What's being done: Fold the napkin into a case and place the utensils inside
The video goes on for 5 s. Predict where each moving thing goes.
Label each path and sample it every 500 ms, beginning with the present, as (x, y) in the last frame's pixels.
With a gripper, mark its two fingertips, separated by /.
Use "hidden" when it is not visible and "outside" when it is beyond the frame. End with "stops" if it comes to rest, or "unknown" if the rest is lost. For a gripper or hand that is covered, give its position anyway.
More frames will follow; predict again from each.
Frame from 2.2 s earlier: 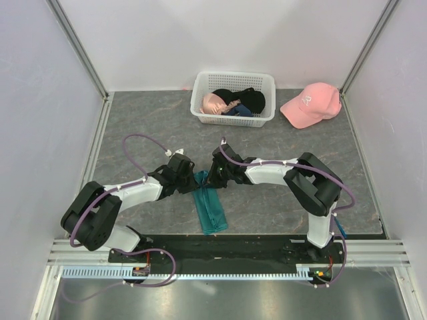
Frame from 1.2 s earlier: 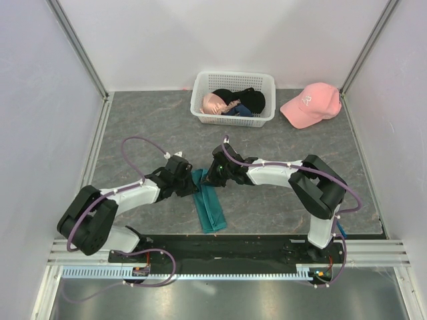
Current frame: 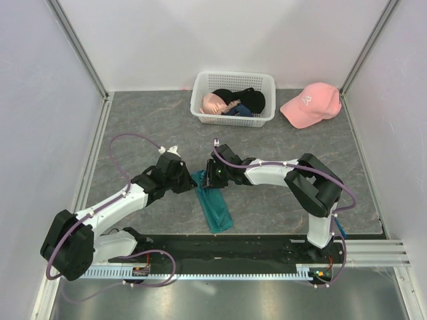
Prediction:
robot's left gripper: (196, 185)/(196, 185) (196, 183)/(196, 183) (196, 184)/(196, 184) (196, 184)/(196, 184) (196, 183)/(196, 183) (196, 183)/(196, 183) (194, 184)/(197, 183) (189, 185)/(199, 181) (195, 173)/(195, 173) (196, 171)/(197, 171) (197, 173)/(201, 173)
robot's right gripper: (203, 186)/(207, 186) (203, 179)/(210, 179) (201, 181)/(208, 180) (200, 170)/(210, 168) (200, 166)/(208, 165) (201, 168)/(207, 168) (200, 169)/(206, 169) (200, 167)/(203, 167) (204, 167)/(204, 167) stops

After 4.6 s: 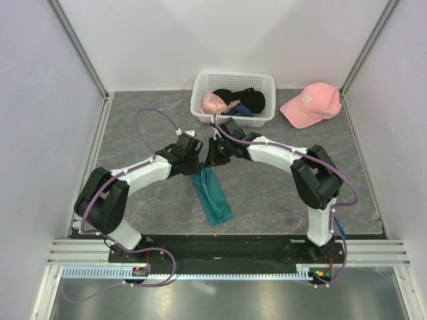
robot's right gripper: (206, 166)/(206, 166) (207, 166)/(207, 166) (207, 166)/(207, 166) (209, 166)/(209, 166) (208, 166)/(208, 166) (208, 167)/(208, 167) (204, 170)/(204, 170) (202, 175)/(202, 175) (202, 174)/(205, 175) (204, 175)/(207, 176) (203, 172)/(204, 172)

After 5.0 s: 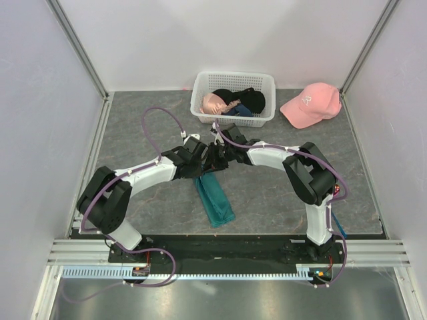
robot's left gripper: (197, 174)/(197, 174) (194, 173)/(194, 173) (192, 174)/(192, 174) (192, 174)/(192, 174) (193, 174)/(193, 174) (192, 175)/(192, 175) (190, 176)/(190, 176) (190, 176)/(190, 176) (190, 176)/(190, 176) (189, 175)/(189, 175) (186, 179)/(186, 179)
robot's right gripper: (203, 171)/(203, 171) (197, 176)/(197, 176) (198, 176)/(201, 176) (200, 171)/(205, 171) (197, 172)/(199, 172) (191, 175)/(192, 175) (197, 172)/(200, 172) (193, 166)/(197, 167) (191, 173)/(192, 173) (188, 179)/(189, 179) (190, 171)/(195, 172)

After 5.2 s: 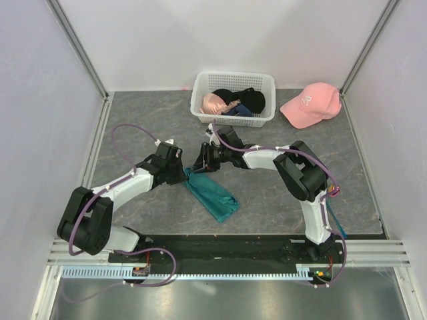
robot's left gripper: (186, 178)/(186, 178) (186, 178)/(186, 178) (187, 179)/(187, 179) (187, 179)/(187, 179) (188, 179)/(188, 179) (190, 177)/(190, 177) (183, 178)/(188, 177) (183, 176)/(184, 176) (185, 178)/(185, 178) (182, 176)/(186, 175) (195, 196)/(197, 196)
robot's right gripper: (192, 171)/(195, 172) (190, 180)/(190, 180) (192, 179)/(192, 179) (195, 177)/(195, 177) (189, 184)/(189, 184) (197, 180)/(197, 180) (192, 182)/(192, 182) (194, 180)/(194, 180) (188, 180)/(188, 180) (199, 178)/(204, 177) (211, 195)/(218, 189)

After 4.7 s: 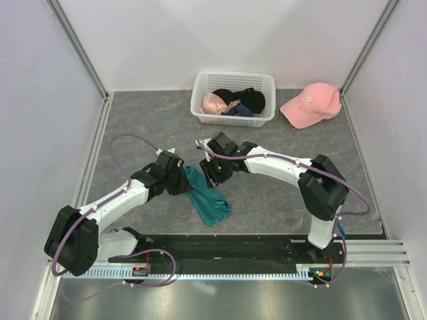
robot's left gripper: (190, 189)/(192, 188) (193, 202)/(195, 201) (190, 206)/(192, 205) (192, 205)/(193, 204) (192, 204)/(192, 204) (195, 203)/(195, 203) (198, 205)/(198, 205) (200, 207)/(200, 207) (191, 194)/(192, 193) (194, 194)/(195, 193) (192, 191)/(192, 191)
robot's right gripper: (208, 187)/(214, 183) (211, 199)/(217, 193) (211, 204)/(216, 198) (208, 206)/(214, 199) (210, 204)/(213, 201) (212, 202)/(212, 202) (208, 202)/(208, 202) (204, 208)/(204, 208) (205, 209)/(205, 209) (202, 209)/(207, 207) (208, 210)/(211, 209)

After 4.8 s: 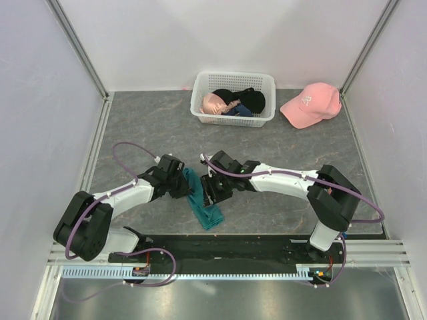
teal napkin: (202, 201) (202, 201) (201, 201) (201, 201) (201, 201) (200, 201) (200, 202) (201, 203) (199, 204) (195, 205) (201, 201)
robot's left gripper: (192, 192)/(193, 191) (191, 190)/(192, 190) (186, 168)/(189, 166) (185, 175)/(187, 174) (168, 172)/(171, 171) (164, 170)/(167, 168) (163, 170)/(165, 168) (153, 165)/(156, 162) (154, 167)/(157, 164) (161, 169)/(164, 167) (173, 173)/(175, 171)
robot's right gripper: (204, 206)/(212, 203) (211, 215)/(211, 215) (208, 213)/(209, 213) (196, 188)/(196, 188) (194, 192)/(198, 191) (191, 200)/(197, 197) (187, 203)/(195, 197) (192, 198)/(194, 197) (190, 202)/(190, 202) (191, 201)/(191, 201) (201, 191)/(203, 192)

